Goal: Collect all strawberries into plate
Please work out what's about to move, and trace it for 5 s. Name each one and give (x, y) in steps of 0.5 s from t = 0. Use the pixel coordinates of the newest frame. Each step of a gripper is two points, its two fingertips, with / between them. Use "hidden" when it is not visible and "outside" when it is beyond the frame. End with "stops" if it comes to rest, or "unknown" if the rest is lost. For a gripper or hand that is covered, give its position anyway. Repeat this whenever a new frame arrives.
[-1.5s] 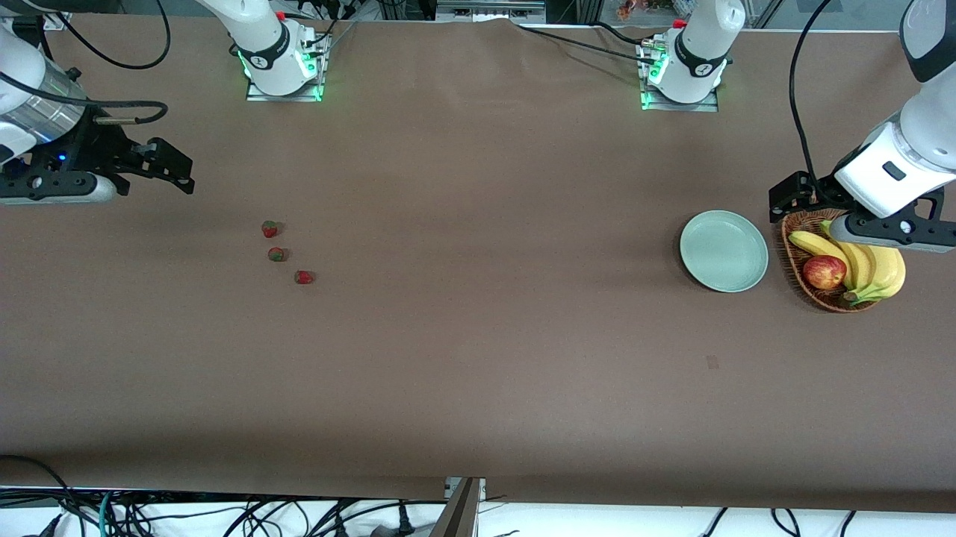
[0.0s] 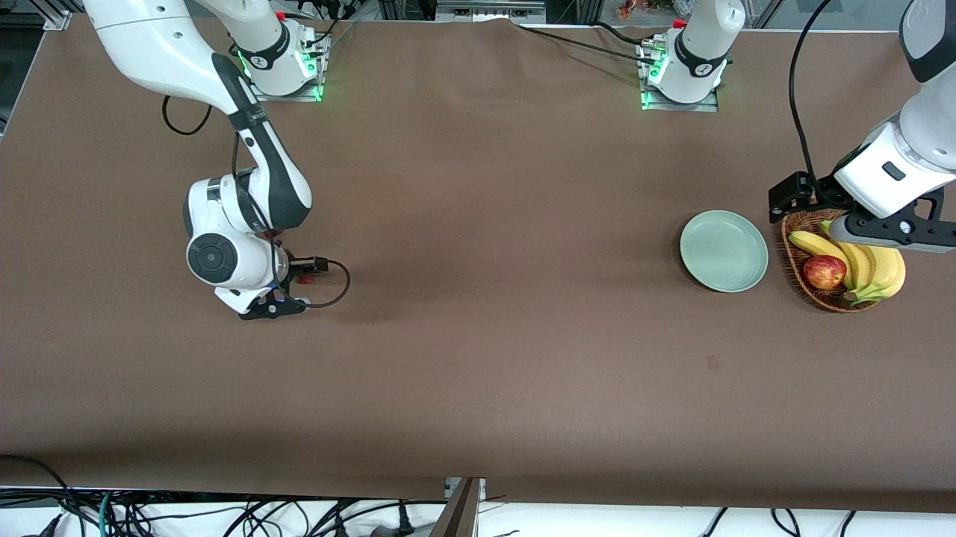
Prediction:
red strawberry: (303, 277) hidden hidden hidden hidden hidden hidden hidden hidden (548, 252) (548, 252)
robot's left gripper: (773, 217)/(834, 225) (773, 217)/(834, 225) (772, 218)/(833, 225) (771, 221)/(831, 224) (760, 224)/(817, 227) (752, 230)/(807, 233) (753, 228)/(808, 231) (750, 227)/(804, 230) (720, 231)/(771, 234) (621, 231)/(669, 231) (554, 237)/(596, 237)
robot's right gripper: (277, 274)/(317, 269) (285, 278)/(320, 274) (294, 278)/(314, 275) (296, 278)/(311, 276) (312, 272)/(327, 271) (424, 250)/(440, 252) (524, 242)/(537, 247) (536, 245)/(554, 254) (453, 256)/(489, 272) (324, 265)/(368, 268) (253, 262)/(292, 256)

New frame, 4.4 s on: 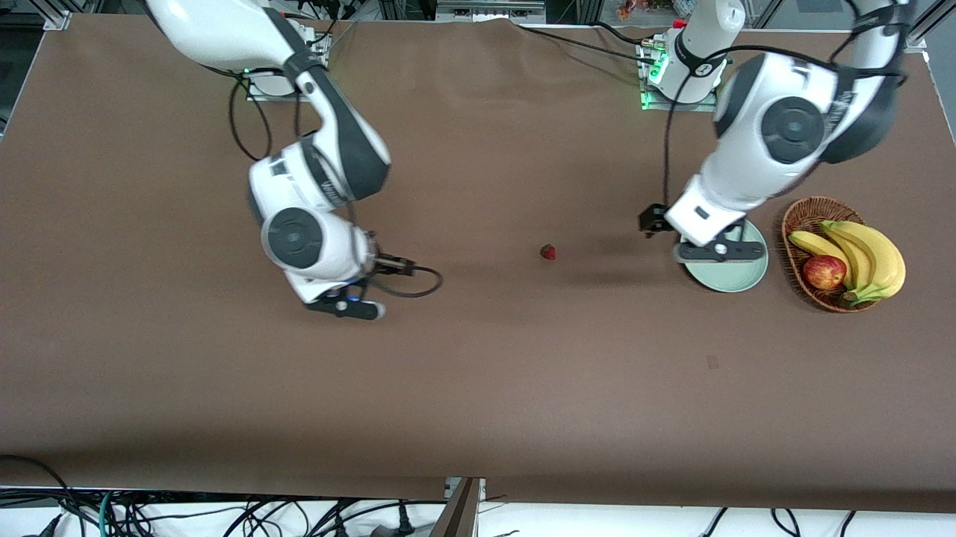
robot's left gripper: (650, 233)/(699, 233) (566, 236)/(610, 235) (536, 244)/(576, 242) (531, 248)/(569, 243) (530, 249)/(561, 244) (540, 256)/(555, 252) (550, 262)/(563, 258) (606, 265)/(620, 262) (700, 268)/(715, 267) (745, 259)/(759, 260) (741, 248)/(756, 250)
robot's right gripper: (361, 261)/(404, 269) (255, 265)/(296, 259) (260, 251)/(297, 244) (256, 254)/(286, 247) (263, 253)/(278, 250) (277, 256)/(289, 253) (347, 248)/(359, 247) (459, 240)/(472, 242) (538, 247)/(549, 251) (536, 250)/(560, 260) (465, 257)/(503, 270)

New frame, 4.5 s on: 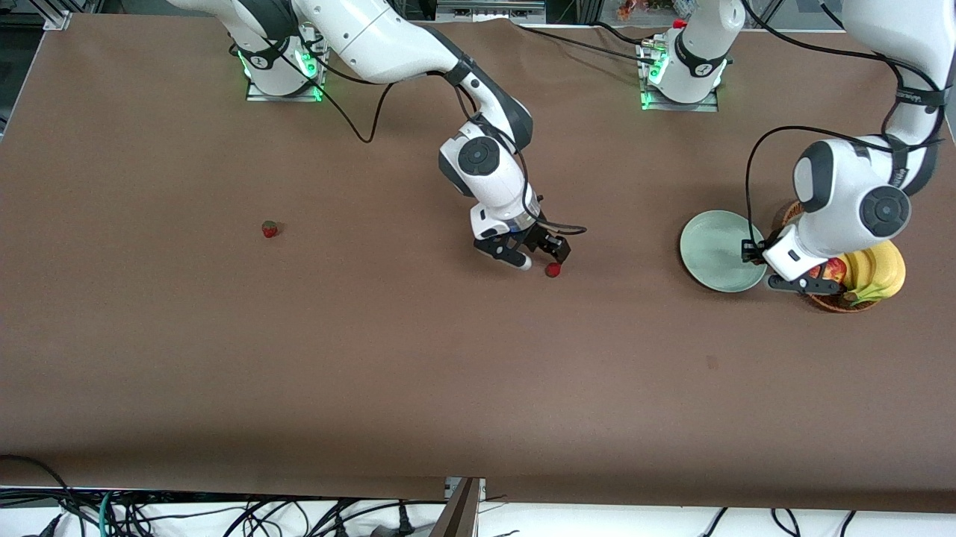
red strawberry: (553, 270) (557, 263) (561, 256) hidden hidden hidden hidden hidden hidden hidden (748, 272)
red strawberry: (269, 228) hidden hidden hidden hidden (269, 228) (280, 235) (292, 243) (368, 247) (457, 249) (544, 252)
robot's left gripper: (744, 258)/(758, 259) (741, 248)/(756, 250) (728, 255)/(768, 259) (634, 258)/(675, 256) (559, 248)/(598, 243) (549, 256)/(585, 248) (549, 254)/(569, 248) (559, 260)/(571, 256) (612, 282)/(625, 278) (704, 280)/(718, 279) (738, 266)/(751, 267)
robot's right gripper: (535, 250)/(559, 261) (461, 257)/(500, 270) (344, 266)/(388, 267) (256, 259)/(297, 254) (247, 222)/(283, 217) (250, 226)/(281, 223) (262, 227)/(274, 226) (286, 238)/(299, 237) (328, 256)/(342, 257) (459, 243)/(472, 247) (546, 249)/(558, 255)

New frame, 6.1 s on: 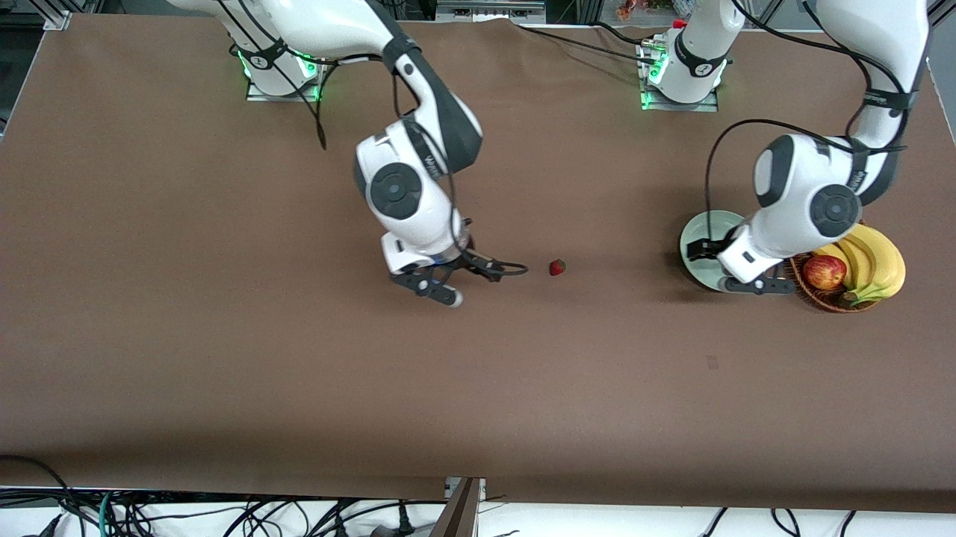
red strawberry: (556, 267) (556, 267) (556, 267) hidden hidden hidden hidden hidden hidden hidden (693, 252)
robot's left gripper: (690, 257)/(731, 258) (603, 245)/(643, 242) (549, 247)/(587, 239) (540, 265)/(576, 256) (546, 267)/(568, 261) (559, 276)/(572, 271) (634, 284)/(648, 281) (703, 267)/(717, 267) (693, 254)/(709, 255) (705, 252)/(746, 255) (734, 235)/(781, 240)
robot's right gripper: (450, 261)/(489, 277) (357, 261)/(402, 272) (272, 220)/(321, 225) (208, 199)/(258, 198) (156, 194)/(210, 189) (143, 195)/(199, 190) (115, 195)/(176, 192) stops

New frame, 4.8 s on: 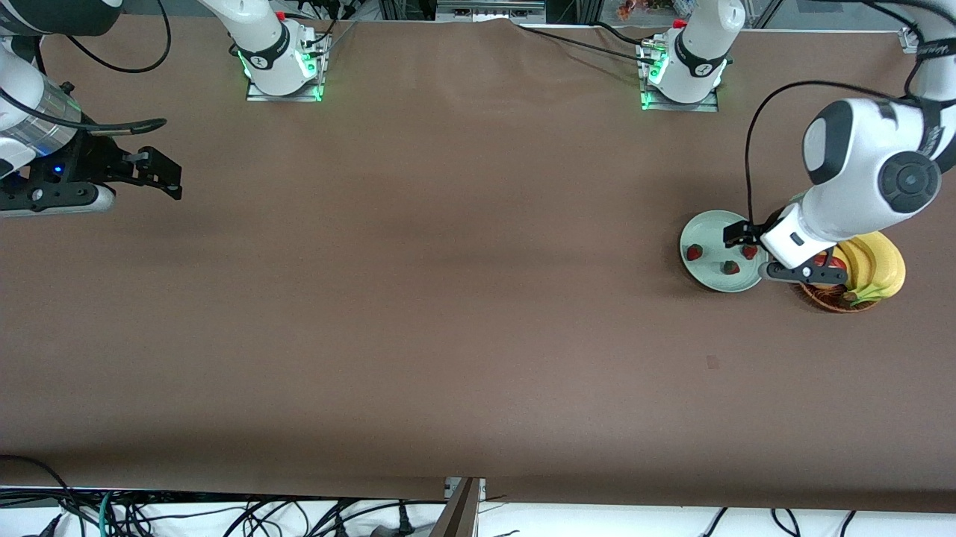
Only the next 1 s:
robot's left gripper: (727, 244)/(773, 248) (746, 225)/(798, 232) (763, 210)/(819, 217)

